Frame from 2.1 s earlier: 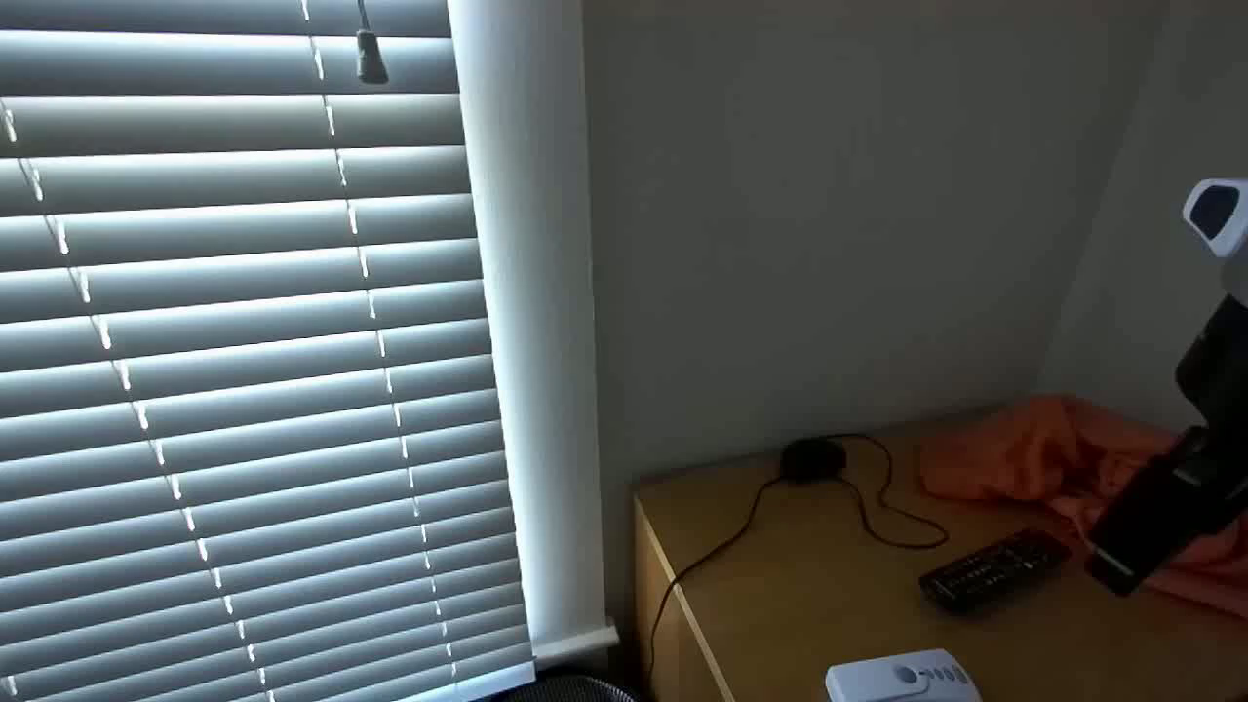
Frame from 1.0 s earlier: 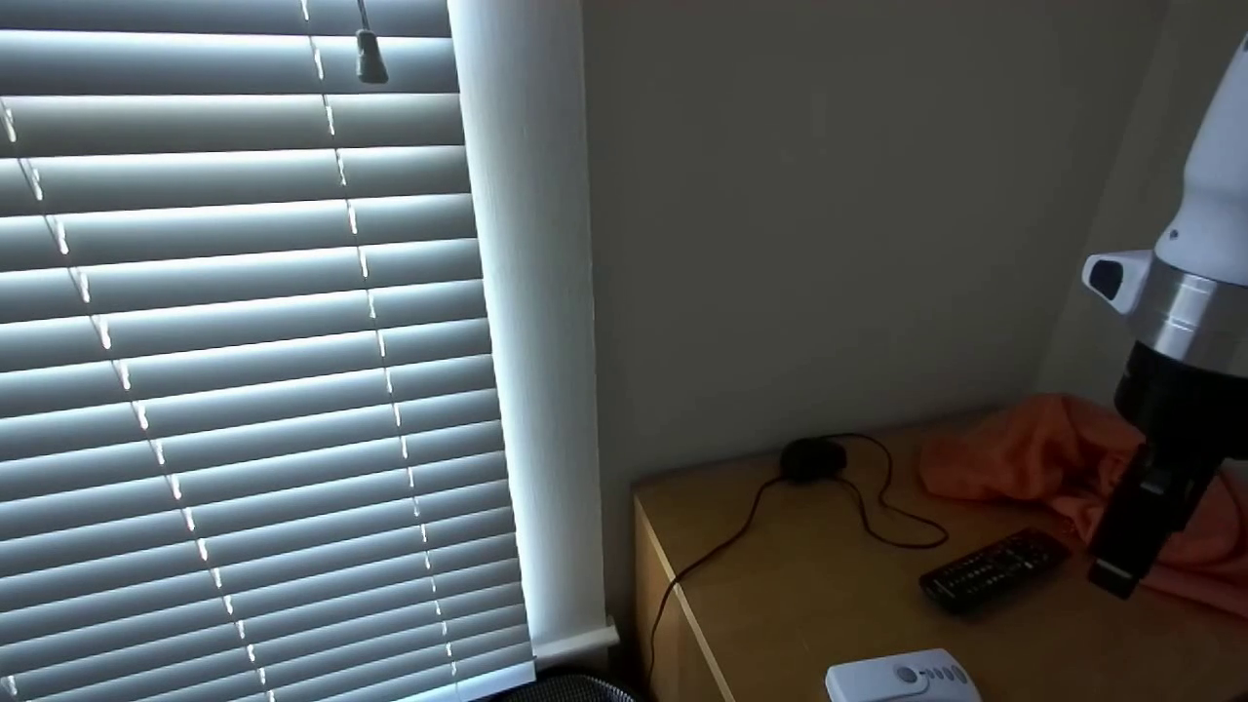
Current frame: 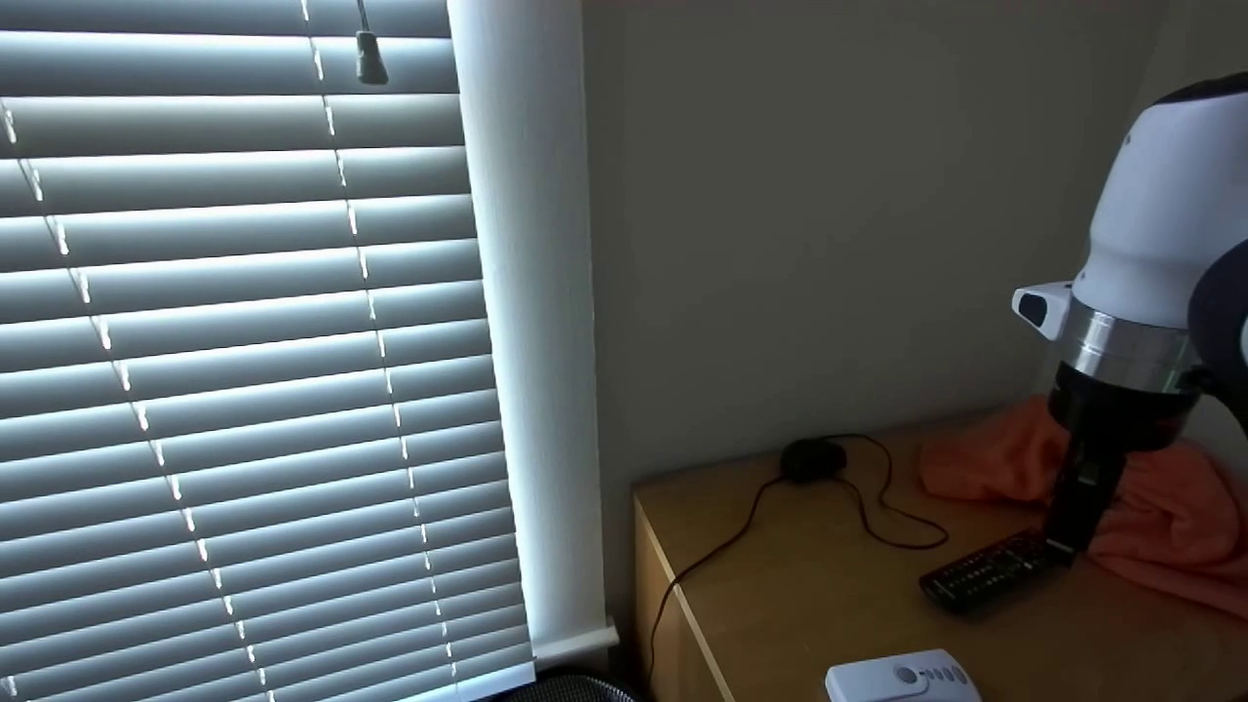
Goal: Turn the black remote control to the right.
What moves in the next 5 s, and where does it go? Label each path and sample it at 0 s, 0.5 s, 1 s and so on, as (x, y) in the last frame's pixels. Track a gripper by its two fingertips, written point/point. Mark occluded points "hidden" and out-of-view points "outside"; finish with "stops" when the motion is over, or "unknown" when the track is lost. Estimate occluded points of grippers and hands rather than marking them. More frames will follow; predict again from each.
black robot gripper: (1057, 560)/(1057, 523) (1037, 568)/(1032, 529) (1023, 573)/(1011, 532) (1020, 581)/(993, 542) (1013, 591)/(979, 551) (1010, 594)/(975, 552) (1016, 592)/(974, 551) (1020, 585)/(975, 548) stops

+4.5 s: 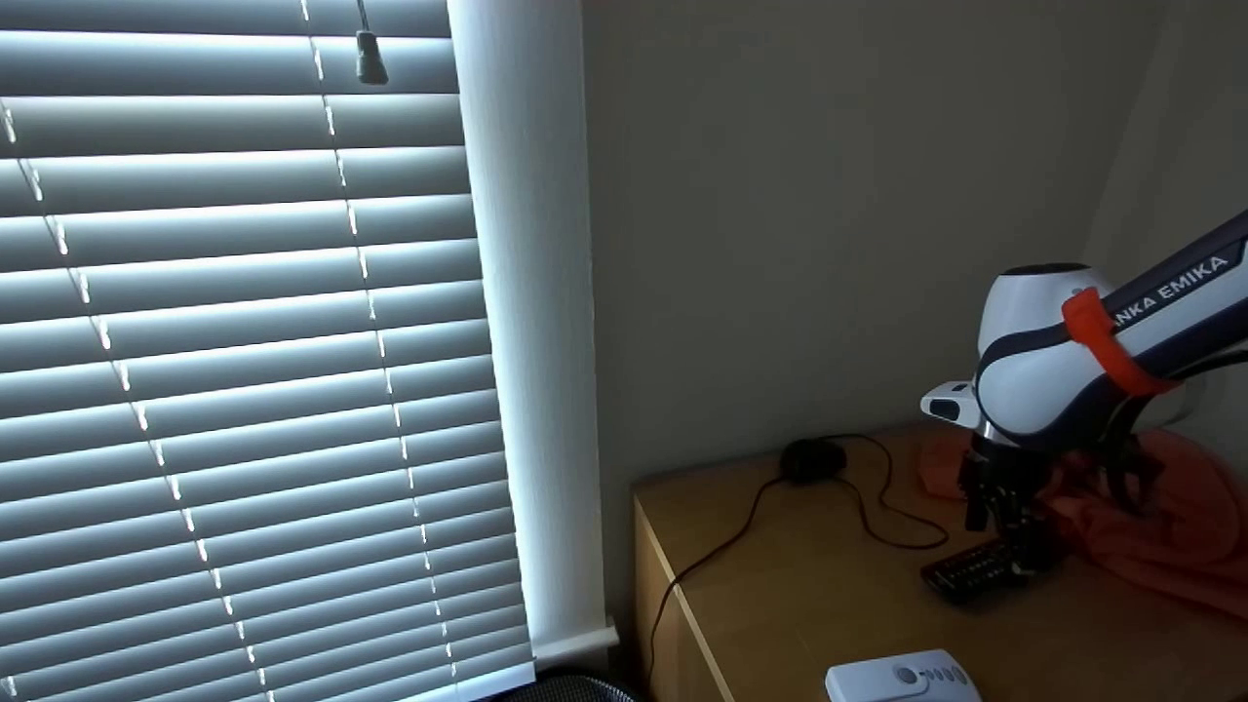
black remote control: (996, 564) (999, 565) (1001, 567) (1009, 572) (1013, 575) (996, 568) (1005, 583) (1022, 601) (1044, 606) (1044, 598) (1039, 591)
black robot gripper: (1028, 575)/(979, 534) (1023, 578)/(980, 544) (1018, 582)/(980, 554) (1009, 580)/(992, 558) (991, 571)/(999, 554) (954, 549)/(973, 539) (956, 557)/(985, 547) (968, 568)/(1003, 557) (989, 576)/(1026, 564) (984, 570)/(1030, 564) (969, 551)/(1031, 552)

